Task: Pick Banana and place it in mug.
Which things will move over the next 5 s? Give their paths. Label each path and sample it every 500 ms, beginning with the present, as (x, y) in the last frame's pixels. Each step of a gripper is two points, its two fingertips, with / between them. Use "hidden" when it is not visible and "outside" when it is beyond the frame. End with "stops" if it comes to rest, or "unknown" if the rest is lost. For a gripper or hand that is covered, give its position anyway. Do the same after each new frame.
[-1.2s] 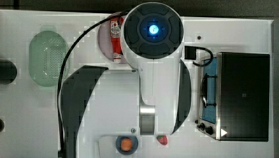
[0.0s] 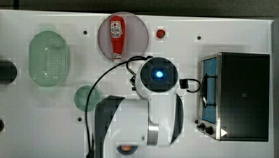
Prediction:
gripper: (159, 102)/(140, 86) (158, 103)/(140, 93) (156, 98)/(140, 89) (153, 95)/(137, 87) (146, 95)/(135, 91) (145, 91)/(137, 88) (150, 97)/(141, 93) (154, 89)/(143, 84) (121, 92)/(110, 85) (85, 99)/(76, 94) (86, 105)/(78, 99)

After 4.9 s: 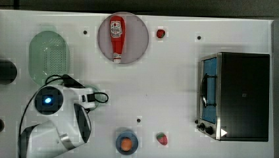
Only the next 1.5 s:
gripper: (84, 105)/(75, 98) (96, 110)/(83, 98) (96, 102)/(81, 88) (122, 89)/(101, 68)

